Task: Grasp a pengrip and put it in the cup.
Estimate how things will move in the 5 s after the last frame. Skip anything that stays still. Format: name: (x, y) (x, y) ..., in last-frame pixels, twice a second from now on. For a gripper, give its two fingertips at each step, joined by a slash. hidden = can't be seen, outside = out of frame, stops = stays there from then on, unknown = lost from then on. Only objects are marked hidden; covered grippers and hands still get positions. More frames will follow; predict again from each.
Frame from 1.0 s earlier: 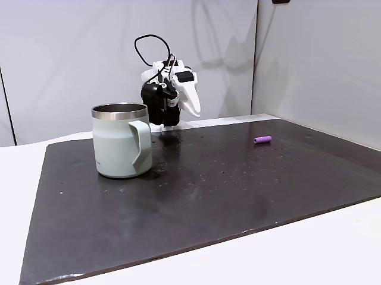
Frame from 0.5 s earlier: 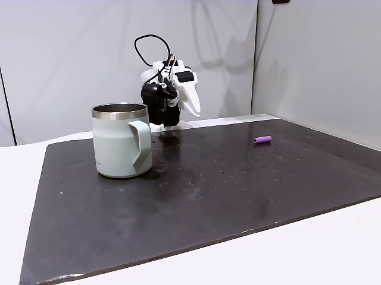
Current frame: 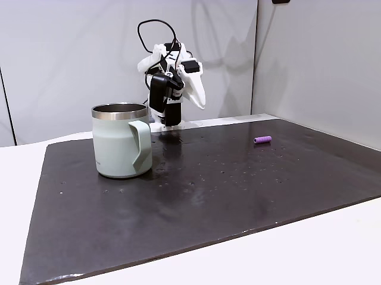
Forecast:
purple pen grip: (263, 140) (263, 140) (263, 140) (263, 140) (263, 140) (261, 139) (261, 135) (264, 114) (253, 78) (201, 71) (148, 67)
white robot gripper: (204, 107)/(202, 109) (226, 91)/(218, 95) (257, 91)/(244, 94) (264, 118)/(250, 115) (267, 137)/(254, 130) (263, 142)/(254, 136) (259, 138)/(255, 134) (263, 117)/(258, 113) (252, 80)/(247, 78) (198, 73)/(195, 71) (144, 68)/(144, 67)

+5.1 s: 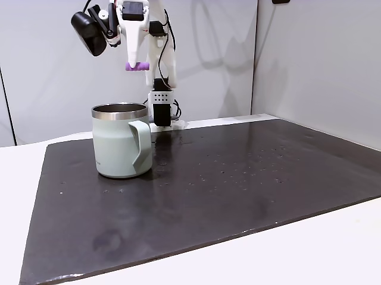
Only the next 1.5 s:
purple pen grip: (138, 66) (117, 79) (116, 99) hidden
white robot gripper: (133, 67)/(133, 66) (108, 67)/(112, 70) (101, 58)/(110, 76) (98, 46)/(110, 76)

